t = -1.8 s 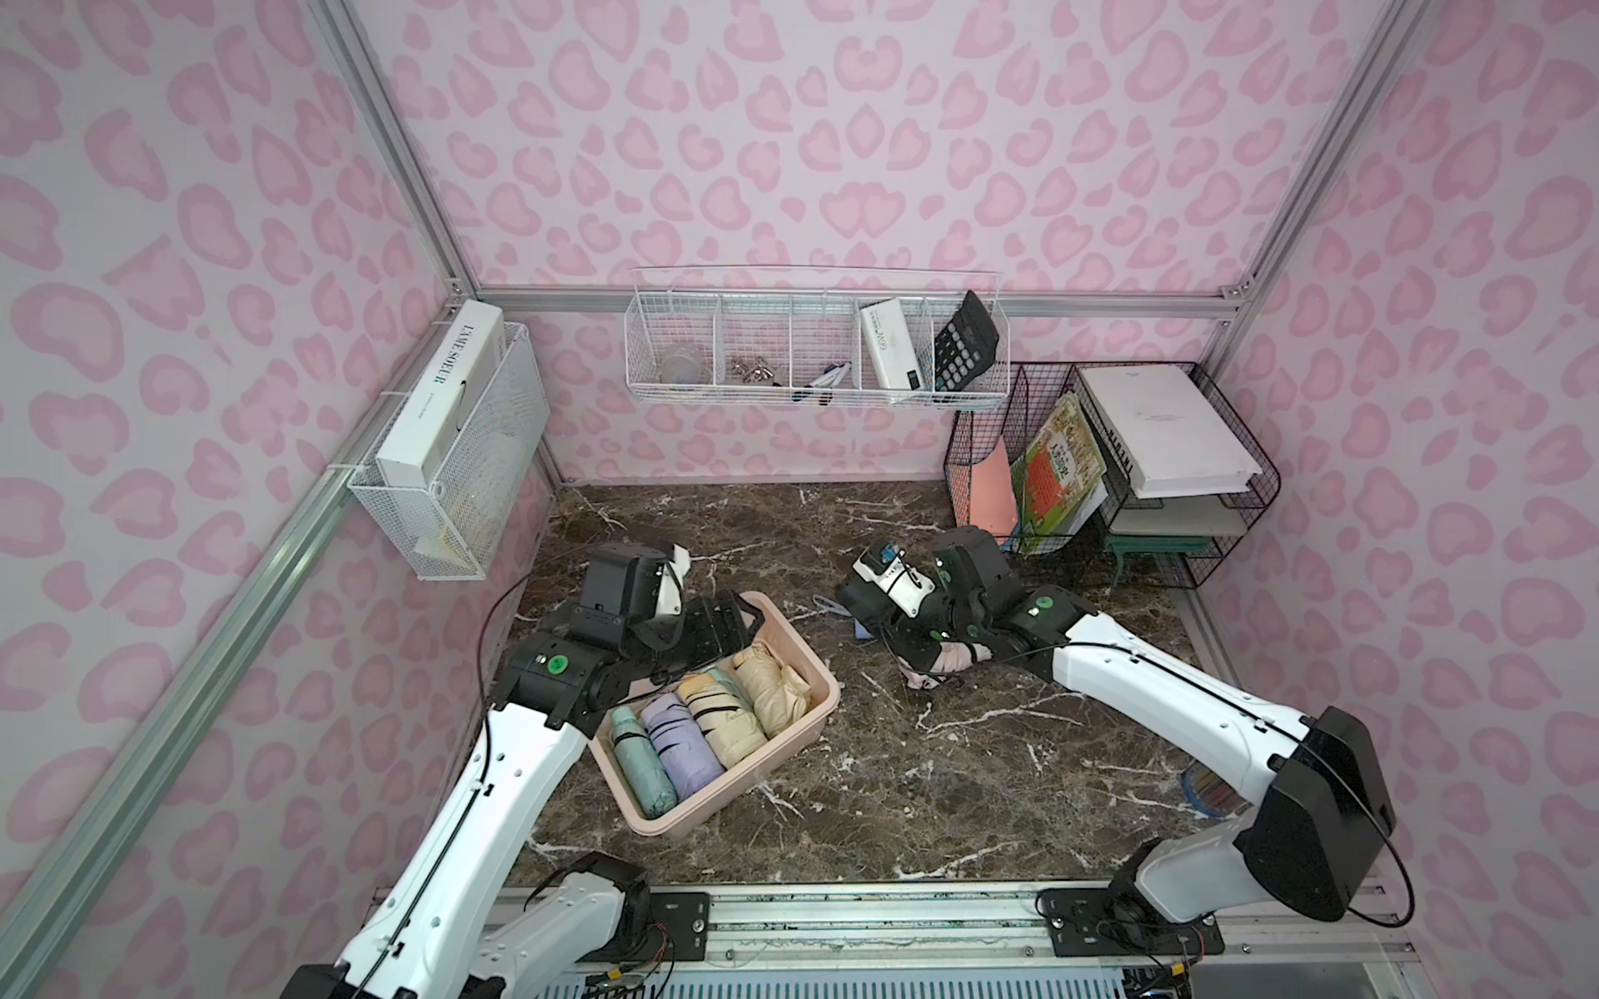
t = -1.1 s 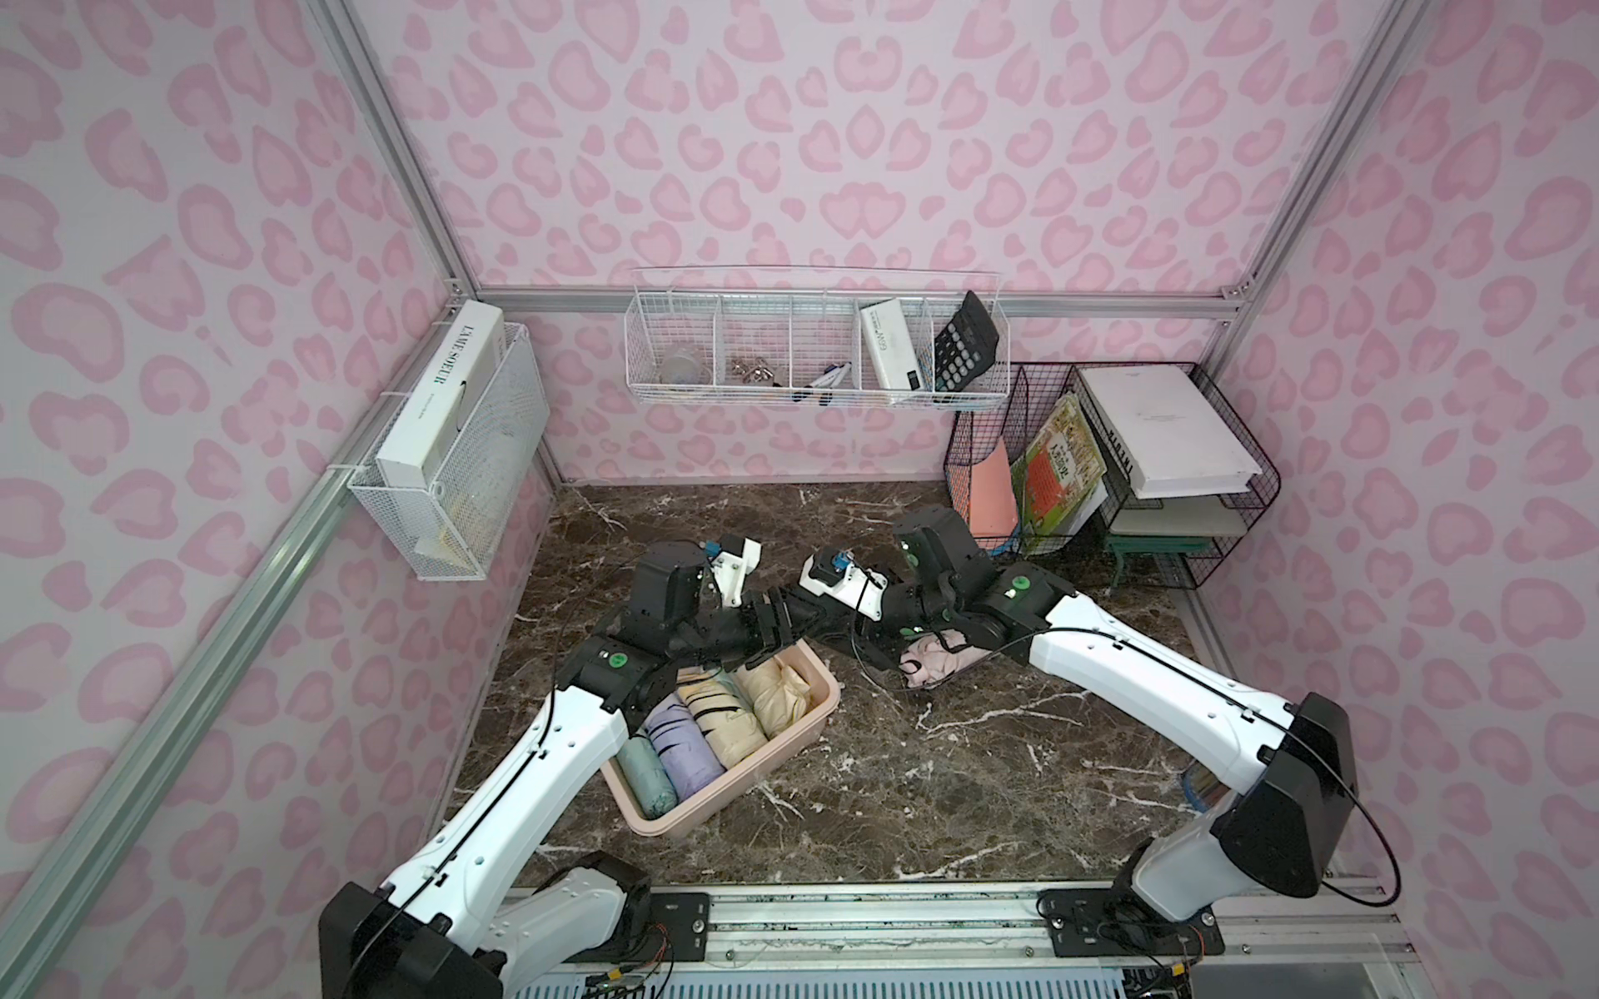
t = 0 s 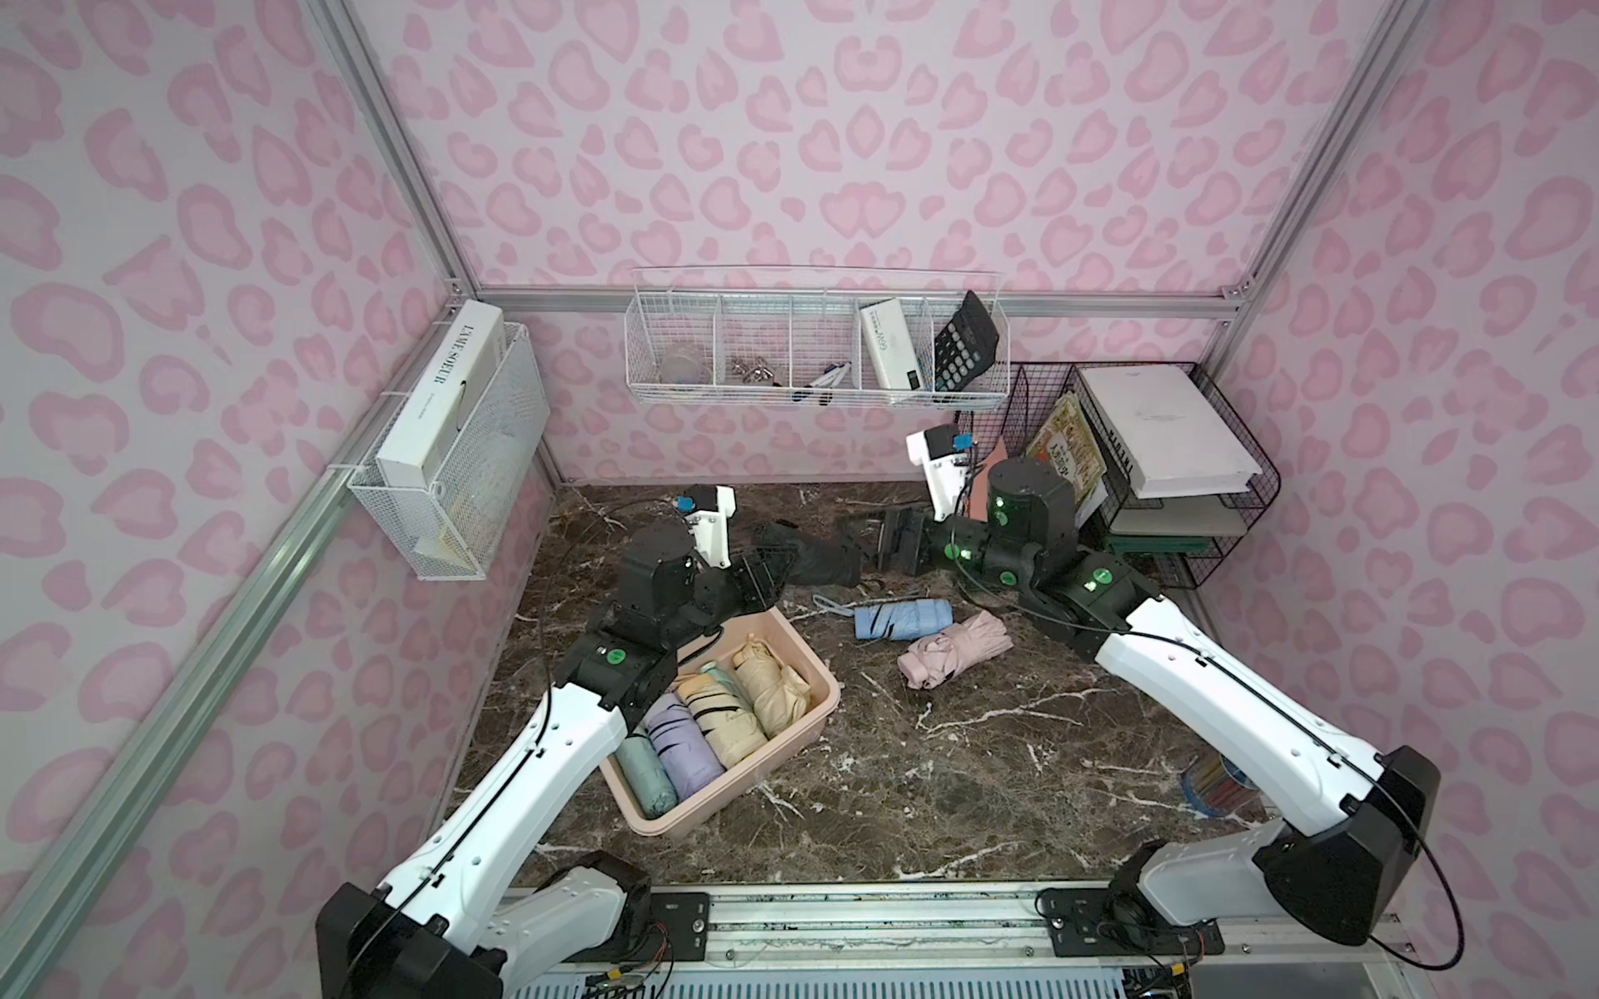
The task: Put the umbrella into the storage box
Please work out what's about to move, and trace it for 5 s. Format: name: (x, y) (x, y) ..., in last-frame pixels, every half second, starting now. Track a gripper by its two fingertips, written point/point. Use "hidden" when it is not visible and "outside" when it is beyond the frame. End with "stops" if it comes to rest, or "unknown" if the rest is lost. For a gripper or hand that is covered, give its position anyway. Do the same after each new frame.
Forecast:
black folded umbrella: (812, 557) (819, 502) (817, 507) (815, 499) (795, 579) (820, 560) (830, 552) stops
robot's left gripper: (790, 556)/(800, 553) (818, 500)/(830, 506) (824, 506)/(837, 514) (790, 529)/(829, 559) (660, 589)/(730, 625) (581, 680)/(656, 663) (605, 671)/(680, 649) (628, 639)/(700, 614) (630, 630)/(698, 602) (674, 602)/(734, 573) (678, 606)/(736, 576)
robot's right gripper: (837, 522)/(876, 514) (846, 474)/(858, 530) (835, 481)/(833, 509) (820, 485)/(820, 509) (809, 541)/(812, 550) (841, 577)/(874, 590) (827, 572)/(871, 553) (811, 557)/(849, 540) (822, 556)/(835, 550) (849, 544)/(851, 543) (813, 544)/(846, 525)

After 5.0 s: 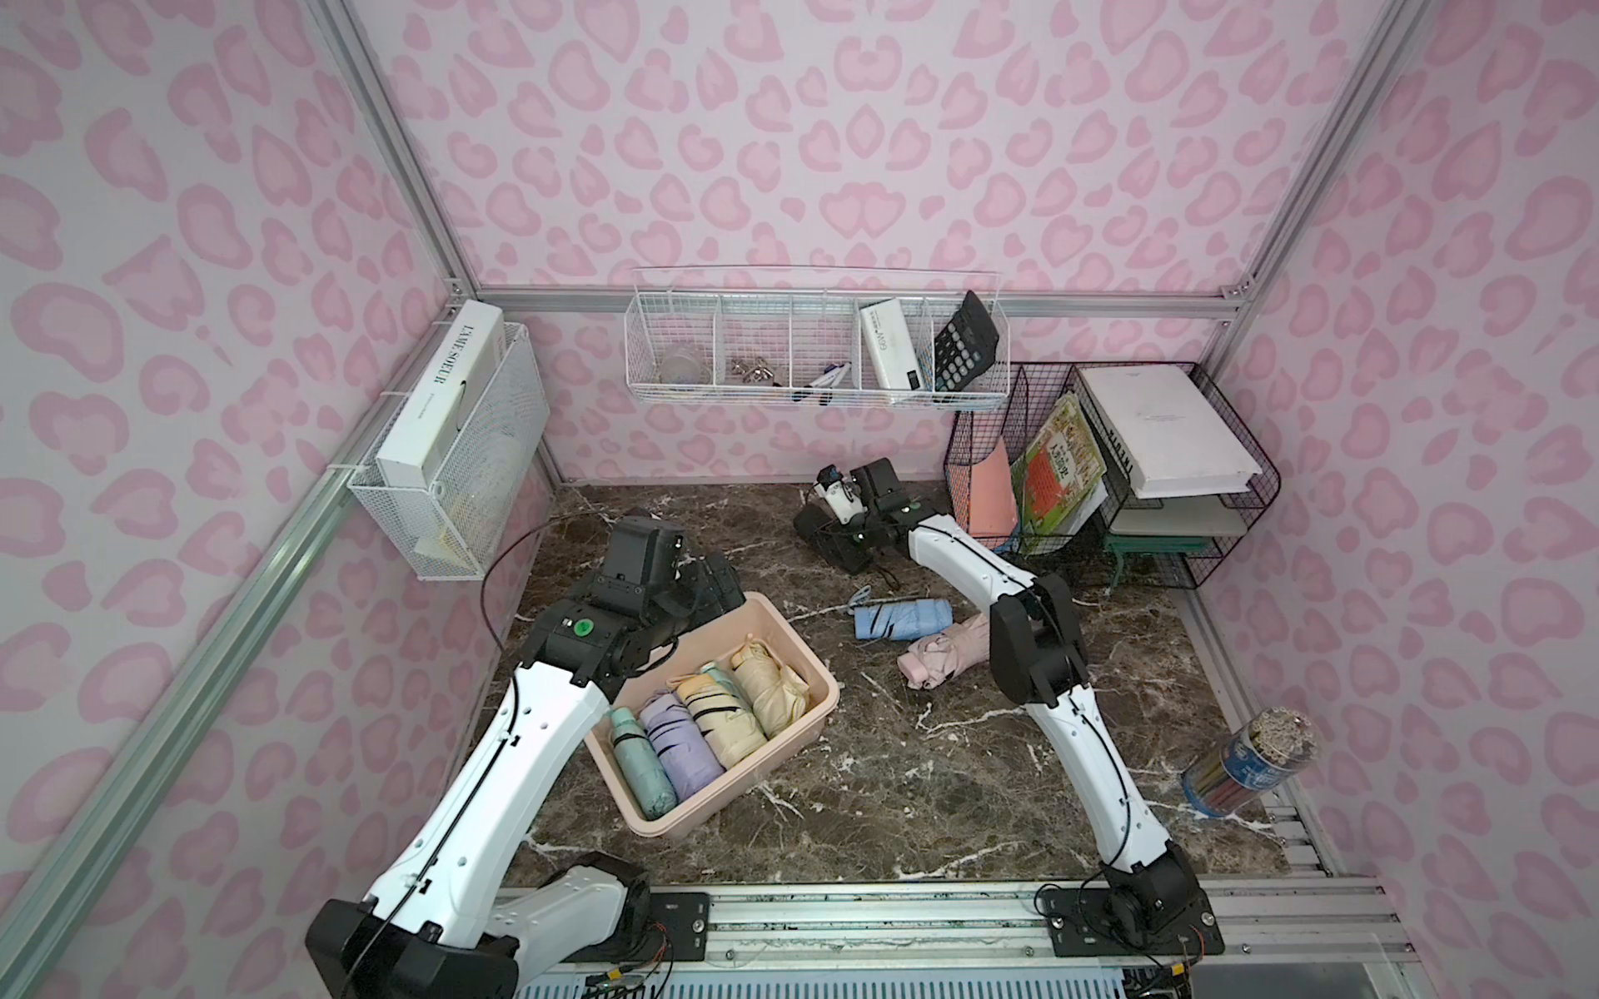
black folded umbrella: (832, 542) (834, 546) (847, 566) (847, 563) (843, 569) (829, 594) (803, 601) (795, 604) (792, 542) (785, 537) (780, 547)
robot's left gripper: (678, 606)/(736, 576) (674, 611)/(734, 581) (672, 617)/(731, 587) (676, 618)/(734, 585) (715, 622)/(759, 574) (758, 620)/(788, 568) (772, 616)/(791, 582) (771, 602)/(777, 590) (764, 528)/(777, 526) (777, 527)/(794, 538) (770, 542)/(788, 558)
robot's right gripper: (813, 545)/(845, 525) (823, 554)/(833, 547) (836, 582)/(847, 577) (834, 572)/(843, 573) (842, 566)/(849, 561) (823, 614)/(827, 598) (801, 628)/(803, 609) (788, 648)/(798, 592) (790, 536)/(823, 555) (792, 491)/(788, 546) (771, 499)/(765, 520)

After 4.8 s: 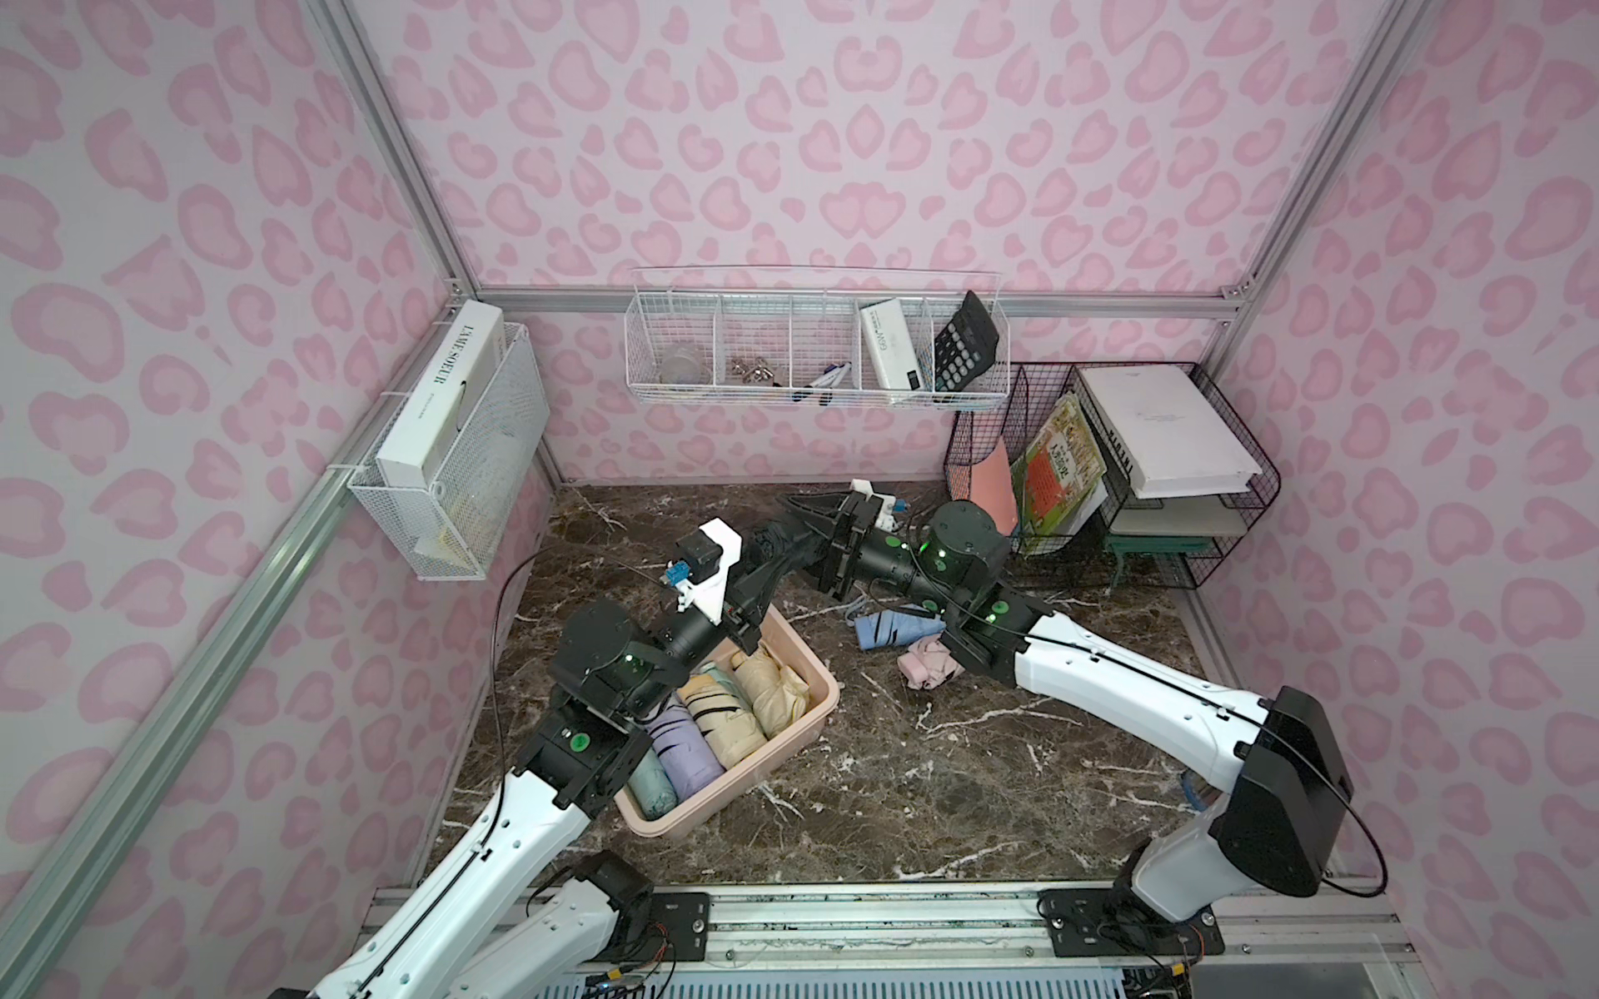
black folded umbrella: (782, 542) (777, 557) (752, 630) (750, 672) (751, 689) stops
robot's left gripper: (779, 537)/(796, 553) (726, 571)/(789, 643) (570, 686)/(641, 687) (547, 743)/(612, 714) (579, 707)/(652, 674) (676, 607)/(746, 592) (696, 575)/(767, 566) (688, 578)/(756, 561) (670, 593)/(737, 573) (620, 642)/(689, 614) (572, 723)/(642, 677)
robot's right gripper: (780, 496)/(773, 530) (774, 507)/(770, 529) (722, 624)/(742, 622) (740, 686)/(758, 673) (718, 652)/(765, 618) (913, 623)/(969, 622) (961, 612)/(997, 580) (976, 629)/(1008, 598) (959, 663)/(990, 620) (945, 684)/(959, 635) (939, 693)/(949, 654)

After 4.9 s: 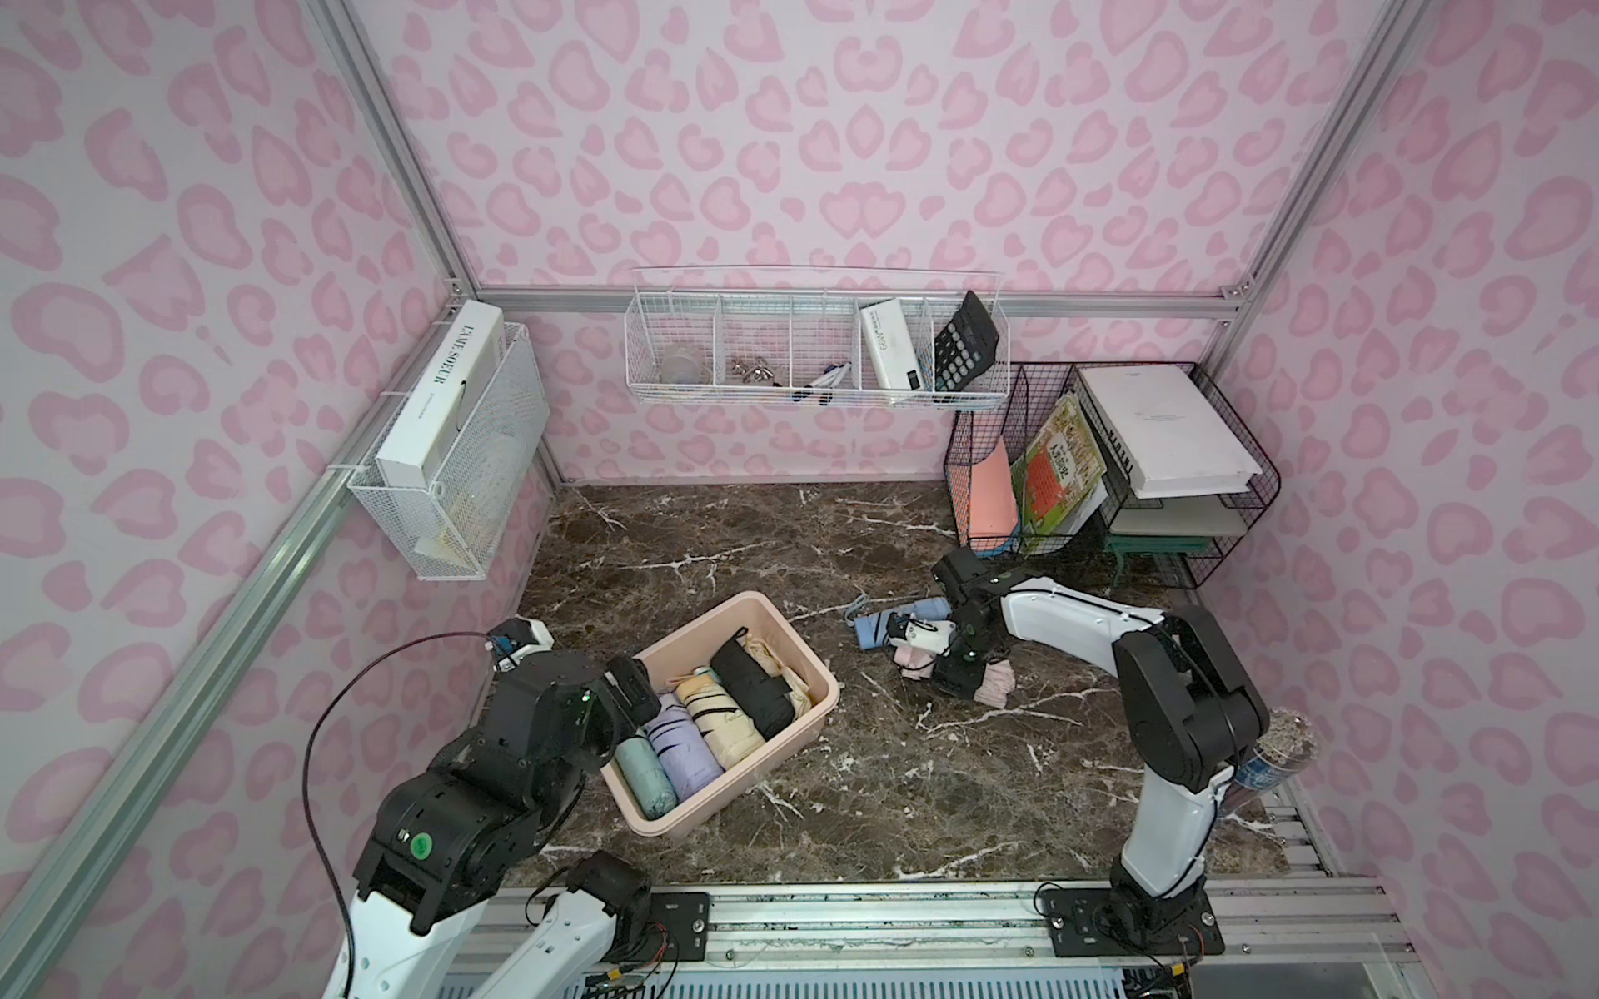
pink folded umbrella: (954, 669) (946, 658) (911, 647) (811, 644) (755, 660) (758, 672) (763, 678) stops
pink plastic storage box: (707, 712) (707, 712) (707, 712) (707, 712) (710, 711) (719, 707) (729, 702) stops
robot's left gripper: (575, 709)/(645, 666) (536, 798)/(607, 737) (566, 825)/(632, 766) (581, 819)/(634, 772) (606, 799)/(644, 771) (622, 788)/(632, 781) (634, 761)/(644, 756) stops
robot's right gripper: (940, 694)/(951, 652) (942, 675)/(945, 663) (899, 661)/(906, 648) (752, 651)/(762, 640) (744, 667)/(758, 658) (744, 620)/(786, 591) (903, 620)/(919, 575) (902, 631)/(903, 587) (903, 659)/(903, 619) (899, 658)/(900, 640) (906, 659)/(909, 646)

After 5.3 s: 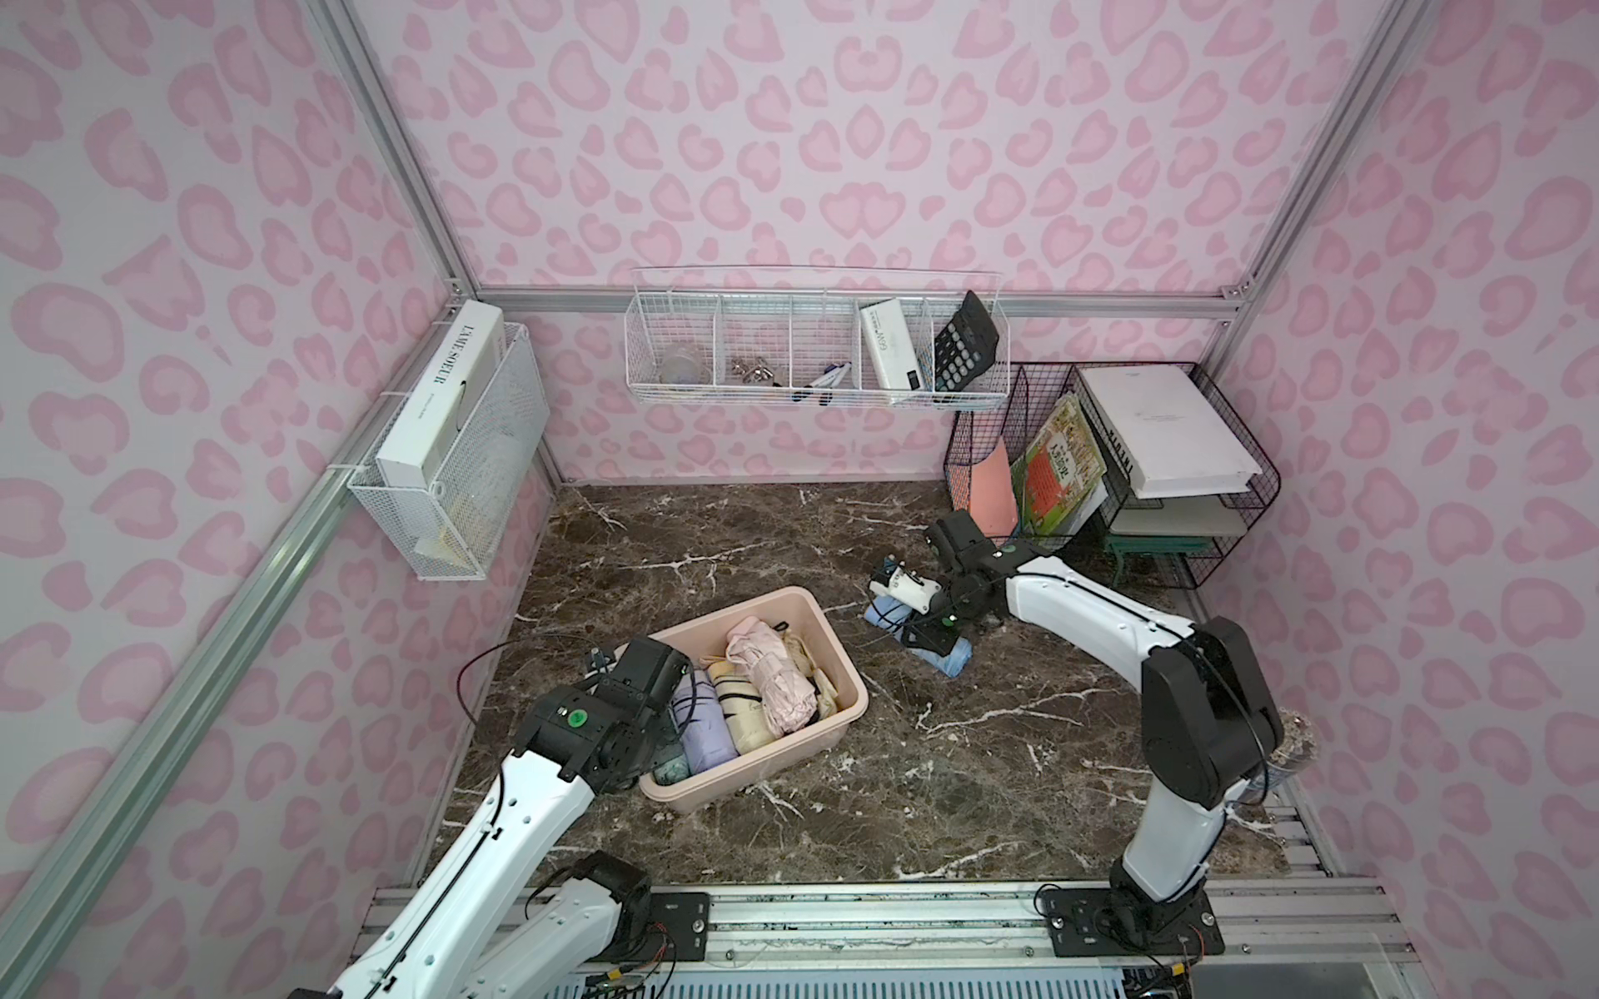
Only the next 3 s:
pink folded umbrella: (772, 674) (817, 654) (862, 647) stops
light blue folded umbrella: (917, 634) (859, 607) (815, 649) (802, 662) stops
pink plastic storage box: (737, 697) (784, 674) (830, 662) stops
robot's left gripper: (637, 750)/(646, 745) (688, 717)/(697, 714) (730, 691)/(739, 688) (709, 665)/(748, 651) (604, 639)/(673, 618) (608, 653)/(673, 647) (643, 622)/(701, 627)
robot's right gripper: (904, 643)/(911, 631) (840, 608)/(854, 600) (793, 648)/(810, 645) (780, 622)/(827, 616) (997, 617)/(1056, 611) (1075, 613)/(1128, 615) (1046, 613)/(1108, 607)

